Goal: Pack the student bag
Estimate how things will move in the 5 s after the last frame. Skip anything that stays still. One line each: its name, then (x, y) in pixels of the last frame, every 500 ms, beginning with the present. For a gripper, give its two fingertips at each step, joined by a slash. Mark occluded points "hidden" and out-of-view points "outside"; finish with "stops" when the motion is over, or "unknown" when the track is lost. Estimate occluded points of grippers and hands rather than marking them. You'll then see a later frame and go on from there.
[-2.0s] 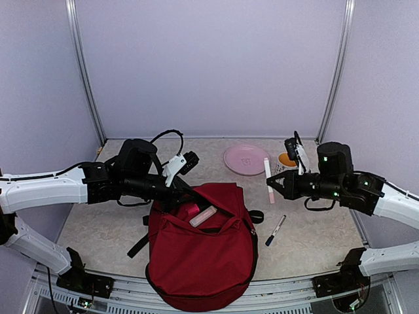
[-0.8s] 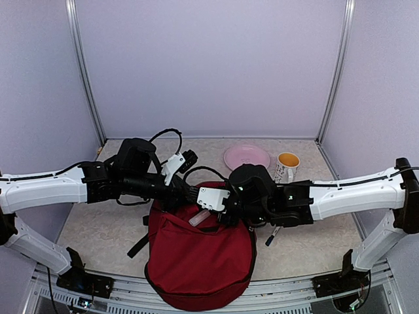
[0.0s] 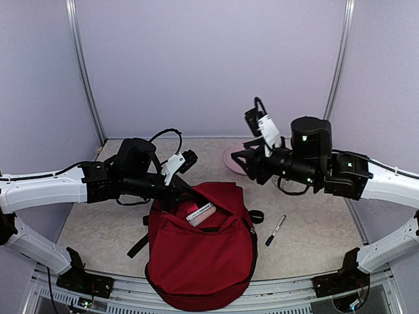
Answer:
white marker with dark blue cap: (276, 230) (276, 230) (276, 230) (283, 233) (249, 207) (195, 210) (197, 207) stops
robot's right gripper: (231, 157)/(243, 148) (269, 216)/(289, 214) (269, 229)/(284, 228) (281, 228)/(281, 228) (251, 203)/(251, 203) (194, 217)/(194, 217) (200, 208)/(200, 207) (196, 214)/(199, 194) (218, 173)/(239, 152) (218, 206)/(231, 195) (217, 211)/(226, 198)

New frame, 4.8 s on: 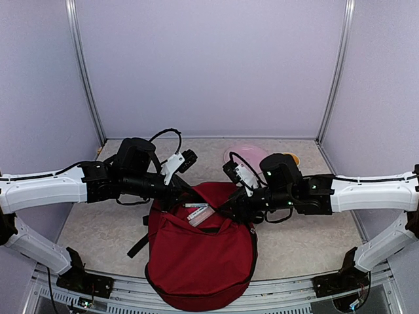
red backpack: (201, 247) (204, 245) (210, 242) (213, 241) (213, 243) stops
white marker with pink cap: (201, 211) (206, 208) (217, 202) hidden hidden hidden hidden hidden hidden hidden hidden
white marker with dark blue cap: (198, 205) (205, 203) (220, 199) (222, 201) hidden hidden hidden hidden hidden hidden hidden
robot's left gripper: (196, 194)/(196, 194) (196, 194)/(196, 195) (200, 195)/(204, 208) (158, 176)/(165, 181) (154, 216)/(162, 215) (162, 228)/(171, 227) (169, 236)/(175, 236) (181, 240)/(182, 240) (178, 224)/(178, 224) (162, 227)/(166, 226) (154, 232)/(164, 229)
robot's right gripper: (217, 211)/(228, 199) (222, 212)/(227, 206) (245, 192)/(245, 192) (217, 184)/(225, 171) (170, 207)/(175, 196) (198, 228)/(202, 222) (199, 229)/(203, 224) (200, 228)/(203, 223) (173, 208)/(176, 204) (177, 228)/(181, 221) (174, 238)/(178, 229)

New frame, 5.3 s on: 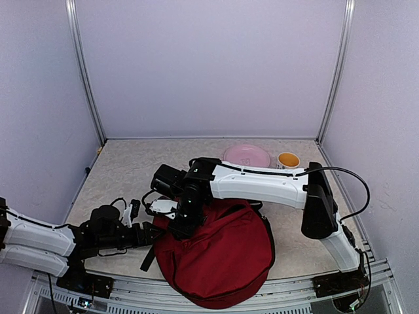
red backpack: (213, 247) (219, 246) (224, 245) stops
robot's left gripper: (153, 235)/(164, 231) (157, 233)/(168, 230) (169, 231)/(170, 231) (164, 222)/(165, 222) (165, 223)/(165, 223) (165, 222)/(165, 222) (163, 222)/(163, 222) (159, 221)/(160, 221) (173, 199)/(181, 220) (199, 220)/(204, 233) (202, 222)/(202, 223)
robot's right gripper: (177, 240)/(181, 232) (179, 237)/(181, 231) (177, 225)/(179, 218) (187, 233)/(190, 223) (187, 241)/(188, 231) (190, 224)/(190, 224) (195, 206)/(195, 206) (215, 201)/(215, 201) (200, 199)/(200, 199) (203, 203)/(203, 203) (211, 199)/(211, 199)

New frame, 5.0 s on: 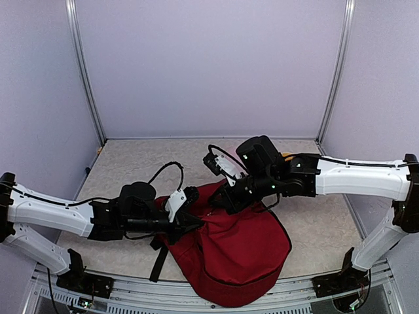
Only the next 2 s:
robot's left gripper: (202, 222)/(202, 223) (187, 219)/(187, 219) (181, 215)/(181, 216) (171, 201)/(184, 222) (124, 160)/(142, 159)
robot's right gripper: (210, 200)/(210, 200) (252, 179)/(252, 179) (261, 193)/(261, 193) (271, 176)/(290, 173) (324, 159)/(347, 165)

